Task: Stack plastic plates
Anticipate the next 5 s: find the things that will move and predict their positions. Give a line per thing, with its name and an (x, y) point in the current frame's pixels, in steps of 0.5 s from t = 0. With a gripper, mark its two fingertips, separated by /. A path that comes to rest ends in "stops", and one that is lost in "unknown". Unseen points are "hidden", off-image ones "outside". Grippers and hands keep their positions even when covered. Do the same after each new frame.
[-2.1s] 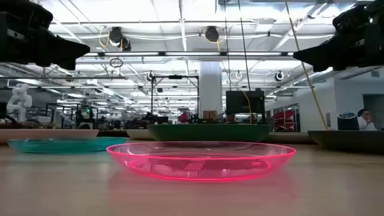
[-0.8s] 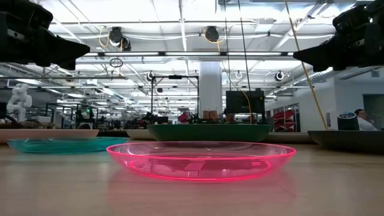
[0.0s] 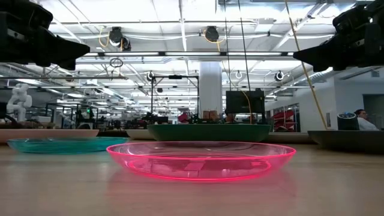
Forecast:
robot's left gripper: (87, 51)/(85, 50) (87, 51)/(85, 50) (87, 50)/(85, 50) (87, 51)/(85, 50) (87, 51)/(85, 50) (87, 45)/(85, 42) outside outside outside outside (86, 3)/(85, 1)
robot's right gripper: (297, 64)/(297, 64) (297, 64)/(297, 64) (297, 64)/(297, 64) (297, 64)/(297, 64) (297, 64)/(297, 64) (291, 68)/(291, 68) (279, 55)/(279, 55) (247, 60)/(247, 60) (220, 65)/(221, 65) (203, 80)/(204, 80) (218, 105)/(218, 105)

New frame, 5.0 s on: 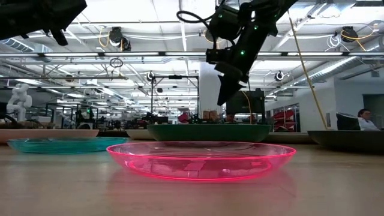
dark green plate: (208, 133) (208, 133) (208, 133) (208, 133) (208, 133) (208, 133) (208, 133) (208, 129) (207, 125) (203, 133) (198, 115)
robot's right gripper: (218, 105)/(218, 105) (208, 100)/(210, 100) (203, 99)/(208, 98) (204, 100)/(208, 99) (207, 106)/(211, 105) (217, 120)/(221, 118) (223, 129)/(228, 127) (224, 133)/(229, 130) (218, 140)/(223, 137) (215, 133)/(216, 133) (210, 95)/(210, 96)

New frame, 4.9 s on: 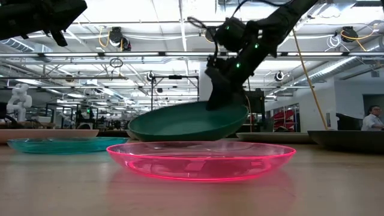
dark green plate: (188, 121) (224, 97) (251, 99) (266, 115) (271, 120) (272, 125) (272, 127) (272, 127) (280, 130) stops
robot's right gripper: (207, 107)/(208, 107) (232, 76)/(232, 76) (270, 91)/(270, 91) (289, 104)/(289, 104) (296, 111)/(297, 111) (292, 110)/(297, 112) (260, 101)/(262, 103) (269, 134)/(269, 134) (276, 133)/(276, 133) (261, 109)/(261, 109) (234, 59)/(234, 59)

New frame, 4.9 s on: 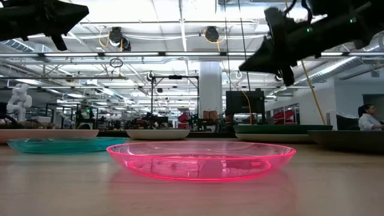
beige plate: (158, 134) (158, 134) (158, 134) (158, 134) (158, 134) (158, 134) (158, 134) (159, 134) (161, 134) (165, 131) (180, 113)
robot's left gripper: (88, 9)/(87, 7) (89, 15)/(89, 14) (89, 17)/(89, 16) stops
robot's right gripper: (239, 66)/(239, 66) (206, 54)/(206, 54) (193, 59)/(193, 59) (169, 63)/(169, 63) (174, 96)/(174, 96) (185, 122)/(191, 123) (184, 127)/(193, 127) (186, 132)/(195, 132) (191, 134)/(195, 134) (191, 132)/(191, 132) (200, 105)/(200, 105)

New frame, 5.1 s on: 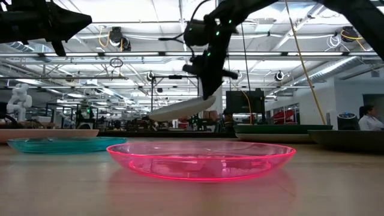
beige plate: (182, 109) (216, 95) (257, 106) hidden hidden hidden hidden hidden hidden hidden hidden
robot's left gripper: (91, 19)/(91, 17) (91, 19)/(91, 16) (91, 18)/(91, 16) (90, 16)/(90, 14) (90, 16)/(90, 14) (90, 16)/(90, 14) (92, 18)/(91, 16) (97, 28)/(97, 26) (116, 48)/(117, 45) (120, 79)/(121, 78) (87, 118)/(90, 118)
robot's right gripper: (206, 99)/(206, 99) (240, 89)/(240, 89) (284, 104)/(284, 104) (303, 116)/(303, 116) (307, 119)/(307, 119) (304, 118)/(310, 119) (289, 92)/(295, 95) (269, 35)/(269, 40) outside outside outside

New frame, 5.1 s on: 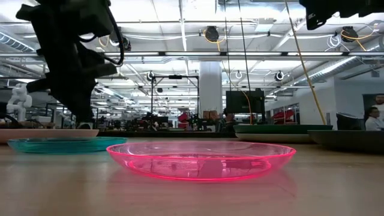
opaque pale pink plate: (46, 136) (46, 136) (46, 136) (46, 136) (46, 136) (64, 124) (111, 95) (157, 66) (196, 60) (222, 66) (239, 67)
robot's left gripper: (84, 122)/(87, 122) (85, 123)/(87, 123) (88, 123)/(90, 123) (85, 123)/(94, 122) (83, 136)/(93, 137) (86, 137)/(88, 138) (110, 118)/(111, 118) (175, 49)/(175, 49) (212, 46)/(212, 46) (229, 48)/(230, 48) (254, 64)/(254, 64)
robot's right gripper: outside outside outside (304, 7)/(299, 12) (304, 7)/(299, 12) (304, 7)/(299, 12) (304, 7)/(298, 11) outside outside outside outside

